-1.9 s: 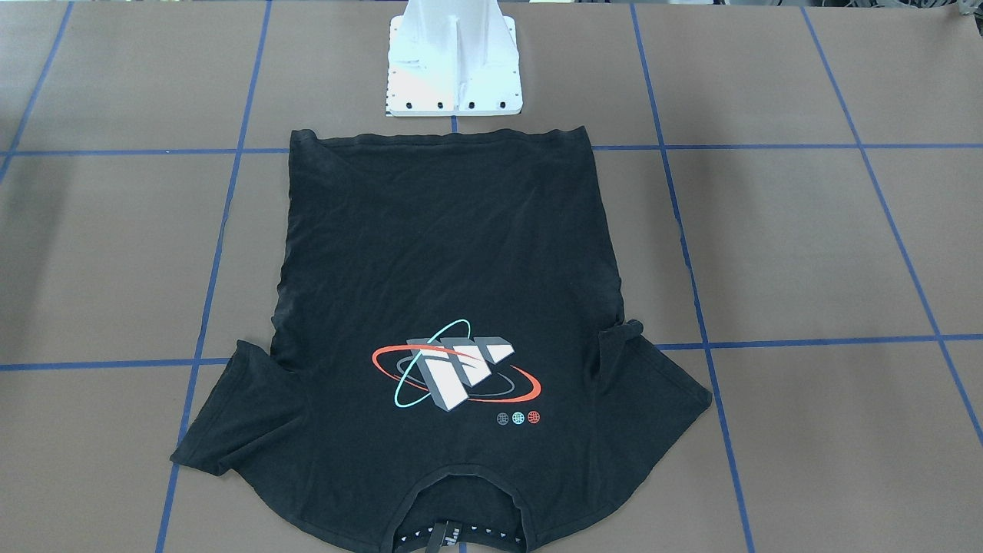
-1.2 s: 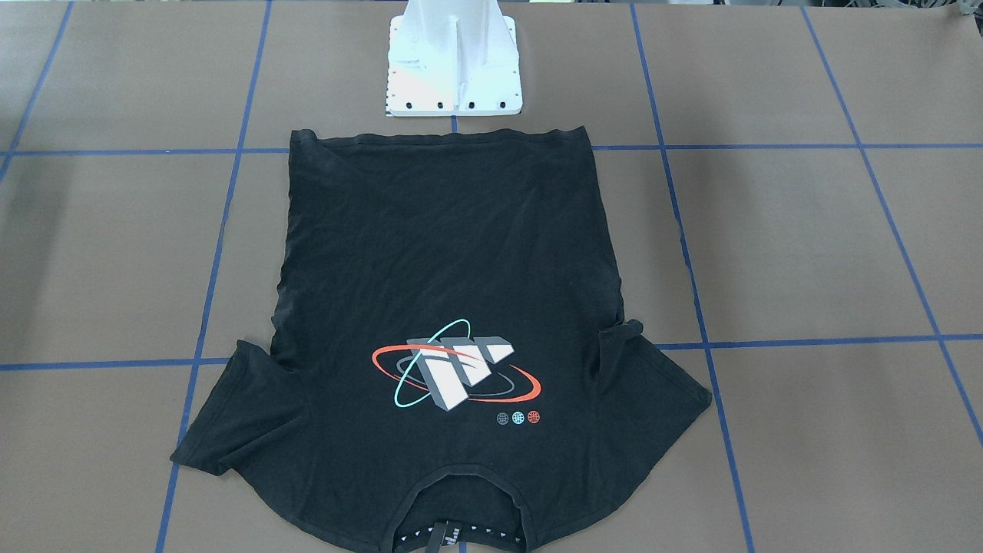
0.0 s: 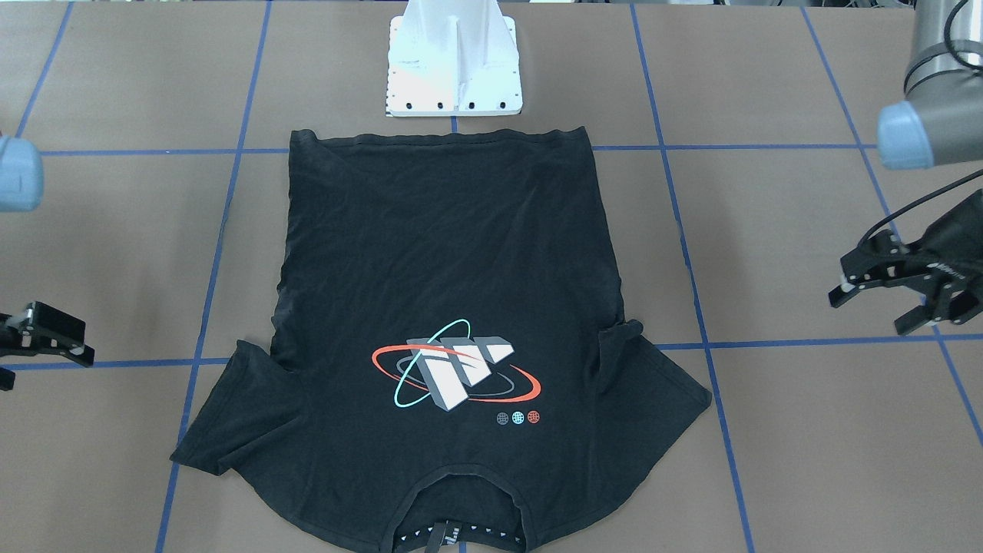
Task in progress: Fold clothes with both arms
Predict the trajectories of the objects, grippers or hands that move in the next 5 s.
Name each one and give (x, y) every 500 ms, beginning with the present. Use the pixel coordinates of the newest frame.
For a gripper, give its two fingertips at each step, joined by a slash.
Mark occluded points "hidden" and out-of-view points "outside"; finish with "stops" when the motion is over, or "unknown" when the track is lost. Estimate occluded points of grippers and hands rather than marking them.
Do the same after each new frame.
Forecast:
robot's left gripper: (897, 326)/(835, 300) (845, 376)/(787, 353) (804, 390)/(750, 370) (795, 391)/(741, 371) stops
robot's right gripper: (90, 360)/(17, 383) (132, 420)/(65, 450) (177, 439)/(120, 468) (195, 439)/(143, 464) (202, 442)/(154, 463) (199, 449)/(154, 468) (205, 458)/(161, 476) (208, 458)/(165, 476) (206, 457)/(166, 473) stops

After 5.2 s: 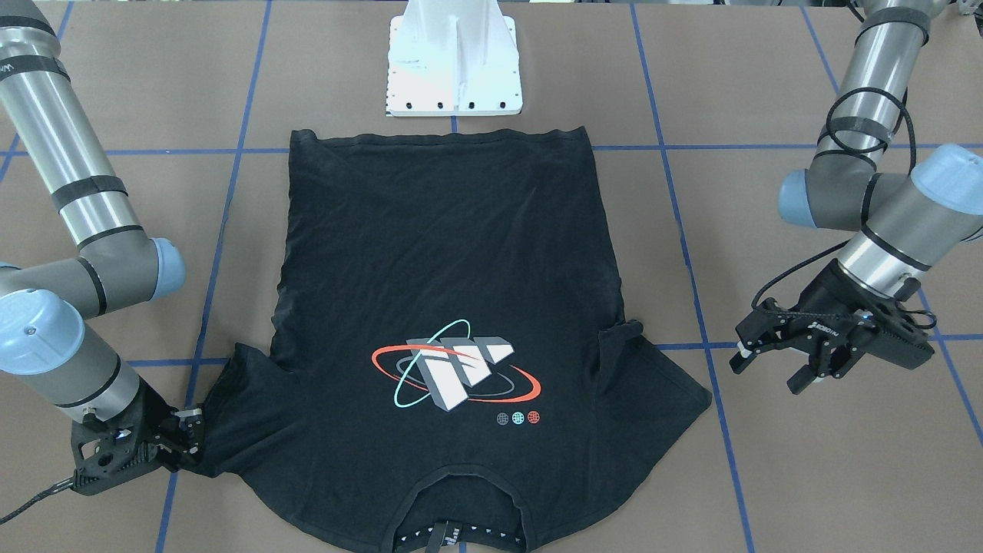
robot's left gripper: (788, 389)/(734, 369) (788, 389)/(734, 369) (787, 389)/(734, 369) (789, 388)/(736, 369) (790, 388)/(737, 369) (784, 388)/(732, 370) (738, 396)/(690, 385) (734, 411)/(695, 406) (723, 410)/(690, 406) (712, 405)/(686, 401) (713, 404)/(688, 401)
robot's right gripper: (198, 459)/(178, 467) (197, 461)/(195, 462) (234, 432)/(232, 433) (353, 416)/(351, 417) (396, 444)/(395, 444) (421, 436)/(379, 445) (430, 406)/(365, 420) (408, 379)/(345, 395) (393, 378)/(330, 394) stops

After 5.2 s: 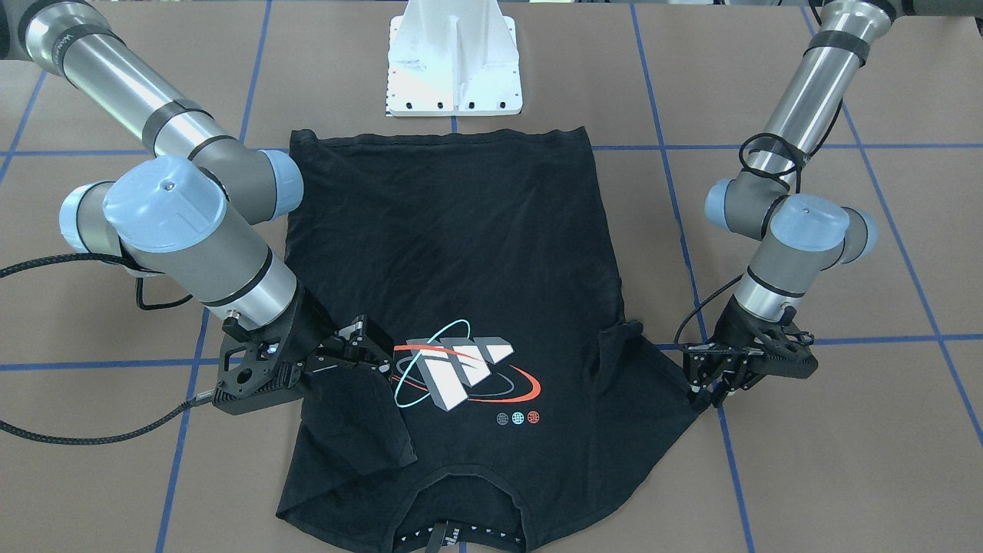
robot's left gripper: (713, 404)/(689, 401) (699, 404)/(699, 404) (682, 396)/(682, 396) (599, 402)/(599, 402) (524, 396)/(523, 396) (504, 388)/(504, 388) (510, 400)/(510, 400) (512, 408)/(512, 408) (529, 406)/(491, 404) (540, 367)/(493, 355) (556, 299)/(511, 278)
robot's right gripper: (389, 380)/(325, 397) (386, 381)/(323, 397) (382, 382)/(318, 398) (378, 383)/(315, 399) (370, 385)/(306, 400) (365, 386)/(301, 401) (363, 385)/(300, 401) (362, 386)/(298, 401) (371, 371)/(307, 390) (354, 304)/(290, 335) (314, 236)/(252, 275)

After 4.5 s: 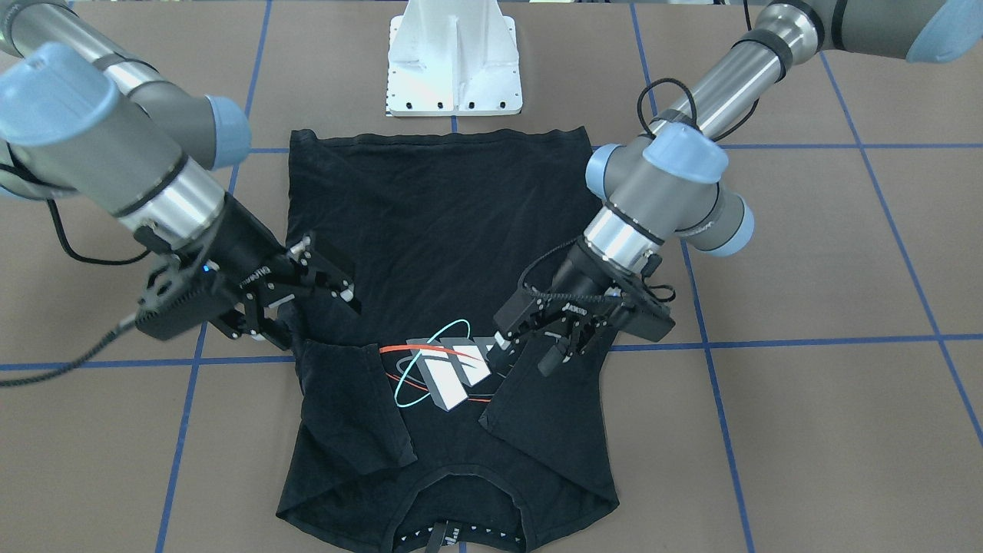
robot's left gripper: (540, 370)/(493, 358) (555, 301)/(510, 280) (590, 249)/(550, 224) (599, 231)/(560, 204) (610, 216)/(573, 190) (626, 204)/(591, 183) (642, 198)/(608, 178) (640, 191)/(607, 168) stops
robot's right gripper: (356, 307)/(291, 338) (317, 239)/(255, 278) (284, 191)/(226, 232) (269, 164)/(215, 204) (261, 167)/(210, 199) (275, 167)/(229, 189) (330, 153)/(288, 168) (314, 145)/(275, 158) (316, 142)/(277, 153) (324, 132)/(285, 143) (322, 132)/(284, 141)

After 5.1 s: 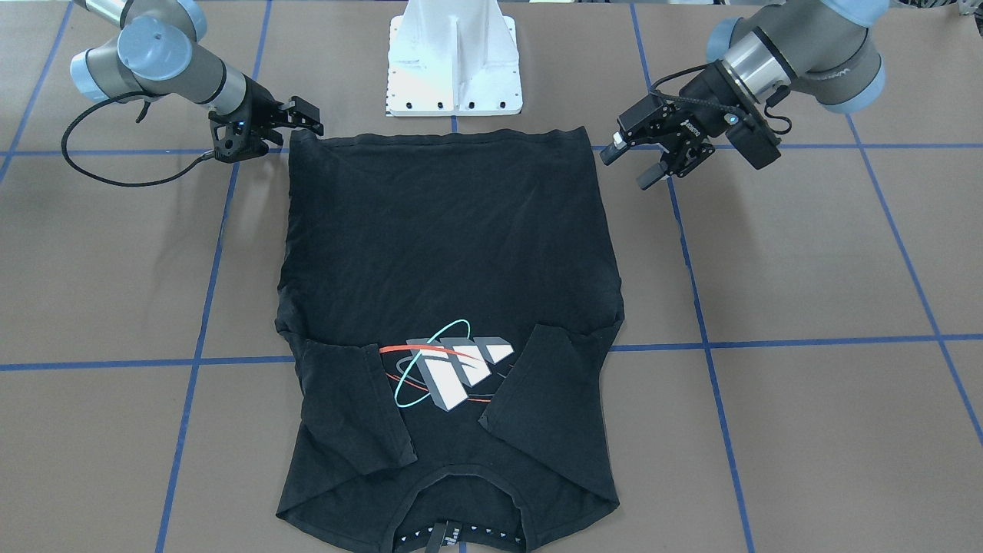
robot's left gripper: (637, 186)/(603, 161) (638, 186)/(604, 161) (639, 186)/(605, 162) (638, 184)/(604, 159) (638, 184)/(605, 159) (638, 183)/(604, 159) (638, 181)/(605, 157) (633, 169)/(601, 147) (642, 133)/(615, 113) (607, 117)/(582, 103) (594, 132)/(573, 118)
robot's right gripper: (321, 132)/(284, 142) (323, 128)/(289, 138) (323, 128)/(288, 138) (322, 129)/(288, 138) (316, 131)/(303, 134) (311, 131)/(309, 132) (311, 125)/(309, 125) (311, 116)/(309, 116) (314, 112)/(312, 113) stops

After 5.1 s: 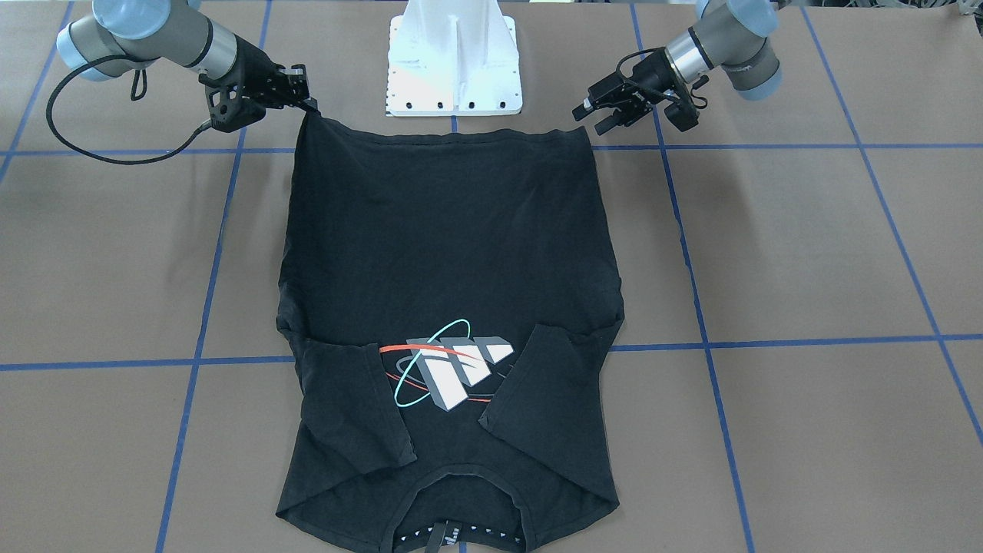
black printed T-shirt: (450, 336) (450, 336) (450, 336) (450, 336) (450, 336) (450, 336) (450, 336) (450, 334) (444, 312) (439, 275) (439, 246)
robot's left gripper: (593, 133)/(573, 118) (590, 133)/(568, 120) (586, 136)/(563, 124) (580, 135)/(560, 124) (577, 135)/(559, 125) (575, 136)/(562, 129) (569, 135)/(569, 134) (571, 127)/(571, 127) (582, 90)/(582, 90) (590, 63)/(590, 63) (597, 34)/(597, 34)
robot's right gripper: (316, 108)/(314, 109) (316, 106)/(314, 107) (314, 106)/(312, 107) (311, 105)/(309, 106) (311, 105)/(309, 106) (311, 105)/(309, 106) (311, 106)/(309, 106) (312, 104)/(310, 105) (299, 87)/(297, 88) (269, 62)/(268, 63) (262, 43)/(260, 45)

